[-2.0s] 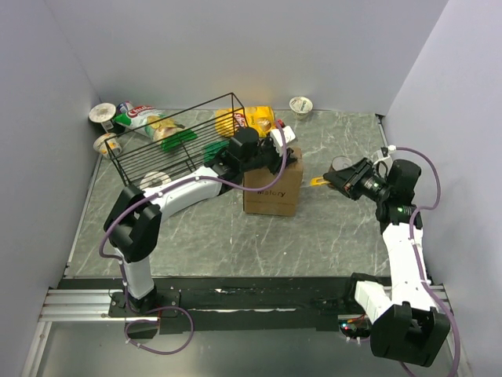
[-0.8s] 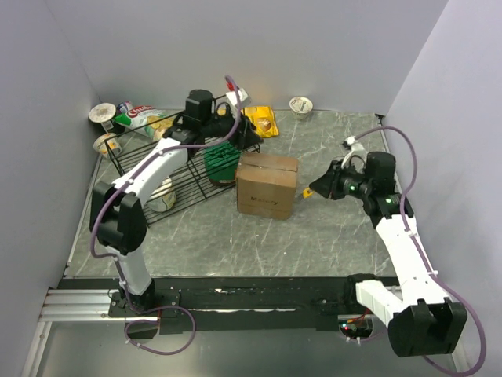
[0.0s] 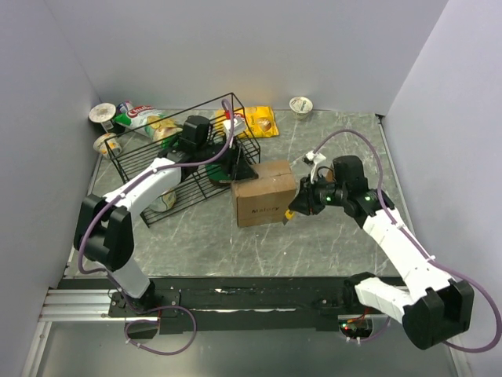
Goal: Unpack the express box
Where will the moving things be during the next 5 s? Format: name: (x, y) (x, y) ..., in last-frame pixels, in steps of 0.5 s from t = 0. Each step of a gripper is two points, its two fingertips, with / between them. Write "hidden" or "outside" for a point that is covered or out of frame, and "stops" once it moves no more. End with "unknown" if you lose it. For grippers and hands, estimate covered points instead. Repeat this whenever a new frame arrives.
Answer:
brown cardboard box: (264, 192) (249, 196) (242, 200) (242, 200) (248, 203) (259, 206) (260, 204) (259, 204) (257, 200) (251, 189) (250, 186)
yellow utility knife: (293, 210) (284, 181) (273, 167) (291, 187) (276, 188) (272, 163) (288, 174) (301, 216) (291, 200) (286, 174) (289, 161)
robot's left gripper: (253, 167)/(258, 176) (240, 173)/(245, 187) (228, 161)/(234, 181) (201, 169)/(210, 177) (220, 197)/(223, 204) (242, 211)/(243, 223) (220, 191)/(225, 210) (226, 154)/(235, 166) (228, 176)/(236, 191) (221, 179)/(231, 195) (221, 171)/(226, 198)
robot's right gripper: (290, 206)/(292, 204) (283, 175)/(285, 174) (267, 166)/(270, 164) (286, 182)/(289, 180) (273, 194)/(275, 192) (259, 160)/(261, 158) (295, 157)/(298, 155) (296, 213)/(298, 211) (287, 197)/(289, 195) (280, 169)/(283, 167) (286, 159)/(288, 158)

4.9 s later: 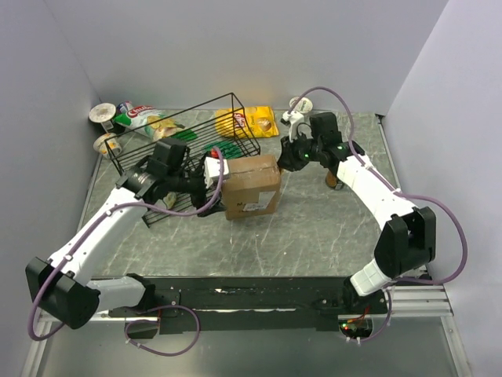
yellow utility knife: (282, 166) (306, 145) (300, 138) (294, 136) (294, 142) (294, 149) (294, 150) (283, 142) (284, 143) (283, 146) (286, 151)
robot's left gripper: (220, 181)/(226, 207) (241, 136)/(248, 162) (257, 147)/(264, 167) (257, 148)/(264, 169) (257, 149)/(264, 170) (258, 149)/(265, 168) (258, 147)/(266, 163) (259, 147)/(267, 163) (259, 147)/(267, 162) (259, 147)/(267, 161) (260, 147)/(267, 158)
robot's right gripper: (278, 163)/(281, 162) (306, 139)/(309, 139) (300, 135)/(302, 136) (292, 129)/(294, 130) (289, 137)/(291, 138) (291, 142)/(293, 143) (294, 148)/(297, 149) (283, 135)/(286, 134) (282, 137)/(285, 136) (280, 140)/(284, 139) (284, 146)/(288, 144)

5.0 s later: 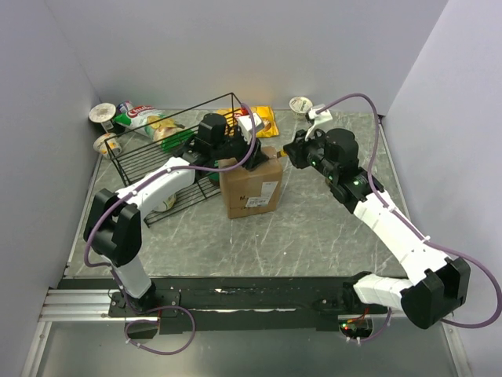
yellow utility knife: (286, 152) (293, 163) (284, 143) (281, 140) (282, 144) (290, 157) (285, 144) (279, 136) (282, 144) (288, 156) (306, 162)
robot's right gripper: (285, 147)/(288, 145) (291, 158)/(295, 156) (282, 137)/(285, 135) (276, 133)/(279, 132) (280, 139)/(283, 137) (288, 152)/(291, 150) (284, 127)/(288, 125) (277, 130)/(280, 128) (279, 137)/(282, 136) (286, 152)/(290, 151) (298, 161)/(301, 159)

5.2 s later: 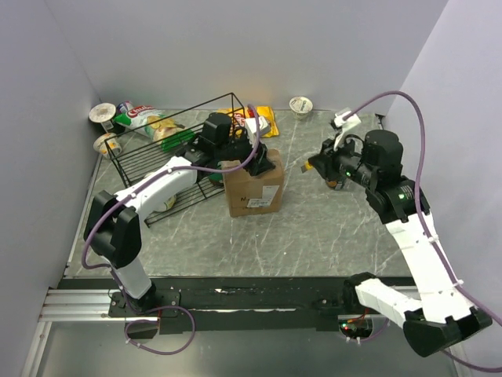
yellow utility knife: (313, 163) (311, 187) (311, 207) (321, 210) stops
robot's left gripper: (267, 151)/(275, 166) (260, 145)/(269, 163) (253, 149)/(262, 167) (249, 150)/(258, 168) (242, 142)/(249, 163) (242, 145)/(246, 167) (247, 149)/(248, 170) (249, 157)/(250, 164) (248, 154)/(248, 154) (245, 154)/(250, 166) (249, 154)/(250, 157)
robot's right gripper: (309, 158)/(312, 156) (295, 195)/(297, 194) (300, 200)/(312, 202) (327, 192)/(344, 195) (278, 167)/(293, 150) (258, 171)/(273, 156) (257, 171)/(272, 158) (257, 169)/(273, 157) (257, 166)/(272, 153) (258, 173)/(273, 159) (260, 170)/(275, 157)

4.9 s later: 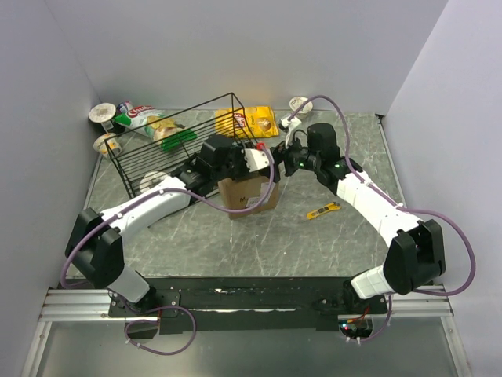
brown cardboard box: (249, 184) (249, 180) (249, 185) (252, 188) (253, 192) (254, 194) (257, 194) (257, 194) (257, 194) (257, 196) (256, 205)
robot's left gripper: (247, 153)/(250, 161) (246, 141)/(246, 141) (250, 149)/(250, 149) (252, 150)/(252, 150) (254, 156)/(254, 156) (255, 156)/(255, 156) (254, 155)/(254, 155) (255, 156)/(255, 156) (256, 157)/(256, 157) (257, 158)/(257, 158) (257, 178)/(257, 178)
robot's right gripper: (259, 172)/(274, 159) (260, 170)/(275, 157) (268, 187)/(275, 164) (259, 200)/(253, 174) (256, 196)/(253, 171) (259, 201)/(257, 183) (267, 199)/(267, 197) (274, 215)/(276, 194) (262, 178)/(269, 155) (264, 203)/(268, 185) (272, 234)/(272, 216)

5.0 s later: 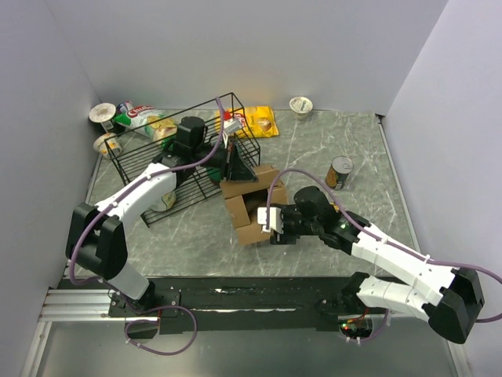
brown cardboard box: (256, 205) (263, 209) (272, 200) (277, 199) (279, 199) (281, 199) (281, 200) (283, 201) (263, 200) (256, 212) (256, 217)
robot's left gripper: (257, 178)/(257, 178) (263, 176)/(263, 179) (254, 153)/(264, 162) (242, 174)/(254, 181) (248, 176)/(259, 180) (245, 174)/(259, 180) (246, 177)/(257, 182) (251, 185)/(251, 185) (244, 172)/(244, 172) (232, 173)/(232, 173) (228, 175)/(233, 177)
robot's right gripper: (272, 234)/(272, 216) (276, 231)/(279, 212) (299, 221)/(309, 206) (301, 217)/(317, 207) (305, 213)/(323, 208) (311, 211)/(330, 214) (309, 213)/(325, 220) (308, 217)/(325, 223) (313, 215)/(330, 219) (312, 215)/(329, 219) (300, 221)/(311, 207)

